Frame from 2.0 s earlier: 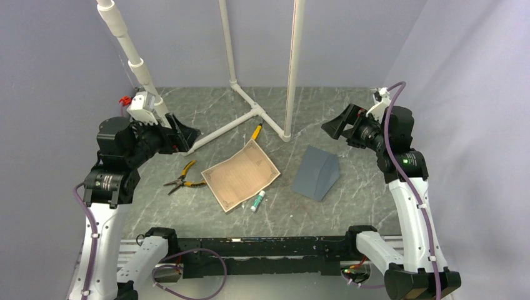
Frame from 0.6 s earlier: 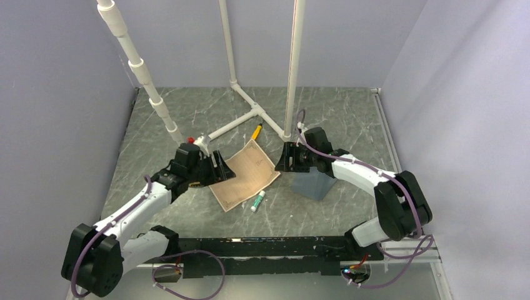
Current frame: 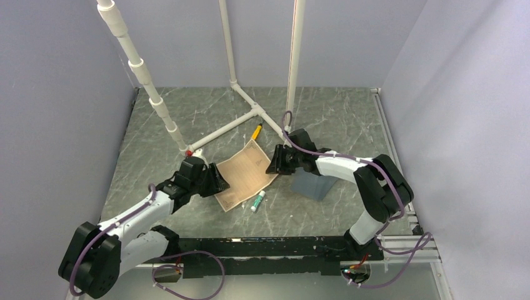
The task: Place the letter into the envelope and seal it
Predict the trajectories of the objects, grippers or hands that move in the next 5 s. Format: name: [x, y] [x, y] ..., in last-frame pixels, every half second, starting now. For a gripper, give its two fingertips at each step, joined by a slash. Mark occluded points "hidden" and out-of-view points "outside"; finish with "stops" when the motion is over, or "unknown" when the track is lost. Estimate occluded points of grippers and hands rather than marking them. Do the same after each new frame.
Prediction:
tan paper letter: [241, 175] [253, 141] [257, 122] [256, 132] [255, 139] [254, 136] [252, 137] [258, 154] [253, 152] [250, 158] [248, 168]
robot's left gripper: [219, 188]/[228, 185] [212, 158]/[232, 155] [222, 114]/[242, 118] [229, 109]/[242, 121] [238, 126]/[239, 131] [242, 123]/[242, 123] [244, 124]/[244, 124] [243, 137]/[243, 137] [244, 140]/[244, 140] [244, 140]/[244, 140] [241, 149]/[241, 149]
robot's right gripper: [266, 172]/[271, 172] [267, 152]/[267, 152] [280, 129]/[280, 129] [294, 137]/[294, 137] [295, 140]/[295, 139] [290, 154]/[299, 135] [286, 145]/[296, 128] [279, 123]/[292, 112] [264, 148]/[273, 132] [258, 156]/[267, 140] [261, 159]/[262, 149]

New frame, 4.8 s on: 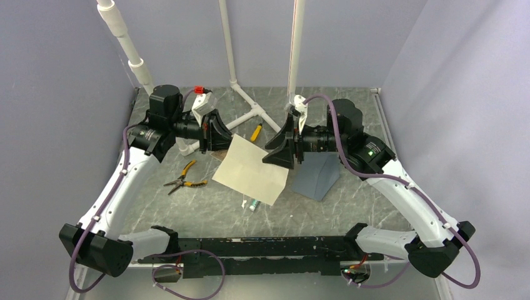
tan paper letter: [250, 169] [245, 168] [241, 166] [253, 164] [262, 164] [261, 166] [257, 171] stops
robot's left gripper: [242, 146]/[242, 146] [240, 152]/[240, 152] [237, 154]/[237, 154] [233, 143]/[231, 165] [236, 136]/[236, 159] [251, 151]/[250, 158] [249, 158]/[249, 158] [248, 155]/[248, 155] [247, 156]/[247, 156] [245, 157]/[245, 157] [244, 160]/[244, 160]
robot's right gripper: [262, 159]/[265, 147] [258, 162]/[259, 157] [254, 165]/[254, 164] [260, 163]/[260, 163] [268, 163]/[268, 163] [264, 162]/[264, 162] [261, 166]/[262, 163] [255, 169]/[255, 168] [271, 184]/[271, 184] [273, 187]/[273, 184] [267, 180]/[268, 173]

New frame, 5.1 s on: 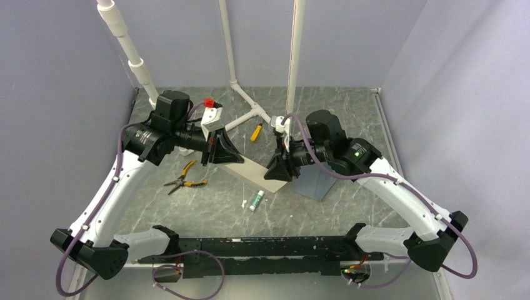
tan paper letter: [254, 172] [253, 154] [262, 118] [256, 107] [255, 105] [256, 106] [257, 106] [259, 106] [258, 108] [256, 110] [254, 113]
robot's left gripper: [244, 160]/[244, 160] [243, 140]/[244, 162] [209, 103]/[231, 114] [230, 104]/[244, 105] [247, 108]/[253, 107] [249, 110]/[253, 109] [247, 106]/[250, 106] [244, 109]/[251, 107] [249, 107]/[253, 107] [251, 107]/[251, 107] [251, 111]/[251, 111]
robot's right gripper: [264, 177]/[265, 170] [257, 162]/[257, 162] [264, 128]/[264, 128] [263, 113]/[263, 113] [258, 110]/[258, 110] [254, 112]/[254, 112] [264, 110]/[264, 110] [262, 110]/[262, 110] [256, 114]/[256, 114] [256, 114]/[256, 114] [264, 118]/[267, 115]

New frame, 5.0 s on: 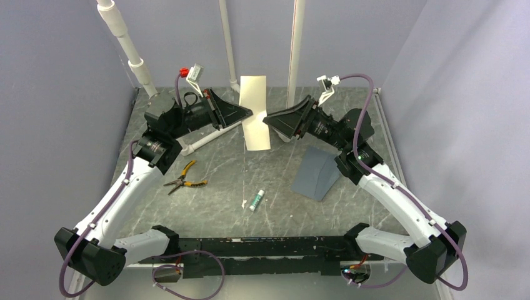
robot's left gripper: [251, 111]/[251, 111] [252, 111]/[252, 111] [248, 108]/[254, 110] [245, 107]/[250, 109] [233, 108]/[238, 110] [232, 106]/[237, 108] [243, 105]/[250, 108] [249, 105]/[252, 110] stops
robot's right gripper: [263, 118]/[266, 115] [257, 119]/[259, 118] [258, 118]/[258, 118] [258, 117]/[258, 117] [258, 116]/[258, 116] [259, 115]/[259, 115] [257, 117]/[257, 117] stops

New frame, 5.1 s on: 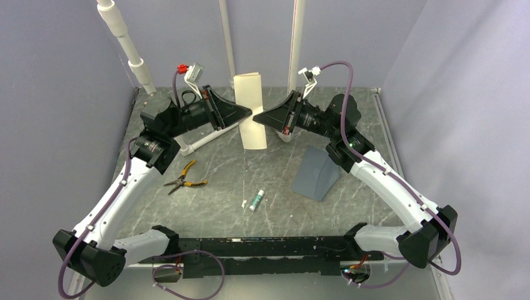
tan paper letter: [250, 111] [251, 116] [250, 119] [250, 120] [249, 122] [250, 126] [250, 126] [249, 126] [251, 124] [251, 119] [250, 118]
robot's left gripper: [250, 109]/[251, 110] [251, 113]/[251, 113] [252, 116]/[252, 116] [251, 112]/[252, 113] [250, 109]/[250, 109] [249, 107]/[249, 107] [250, 107]/[250, 107] [250, 107]/[250, 107] [244, 111]/[249, 116] [250, 134]/[250, 134] [251, 137]/[251, 137]
robot's right gripper: [253, 117]/[253, 117] [260, 128]/[265, 122] [252, 130]/[259, 122] [253, 133]/[253, 133] [253, 141]/[253, 141] [250, 146]/[251, 141] [243, 147]/[243, 146] [247, 158]/[247, 158] [248, 156]/[248, 156] [246, 151]/[246, 151] [245, 149]/[245, 149]

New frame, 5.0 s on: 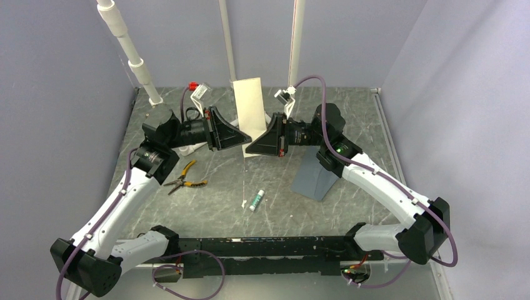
tan paper letter: [250, 118] [252, 126] [258, 135] [257, 135] [253, 130] [253, 139] [258, 135] [333, 162] [355, 171] [336, 160] [318, 161]
grey-blue envelope: [316, 173] [315, 173] [315, 173] [315, 173] [315, 173] [315, 173] [315, 173] [315, 173] [316, 173] [310, 172] [295, 172]
robot's left gripper: [251, 138]/[251, 138] [252, 123]/[253, 123] [244, 110]/[244, 110] [245, 110]/[246, 113] [255, 126]/[255, 126] [254, 133]/[254, 133] [254, 135]/[254, 138] [252, 151]/[266, 151] [260, 155]/[275, 155] [262, 160]/[276, 160] [260, 163]/[273, 163]
robot's right gripper: [245, 149]/[245, 149] [248, 158]/[248, 158] [255, 167]/[255, 167] [255, 167]/[255, 167] [252, 162]/[252, 162] [253, 155]/[254, 150] [254, 142]/[254, 142] [327, 152]/[327, 152] [367, 161]/[367, 161] [340, 161]/[340, 161] [315, 164]/[315, 164]

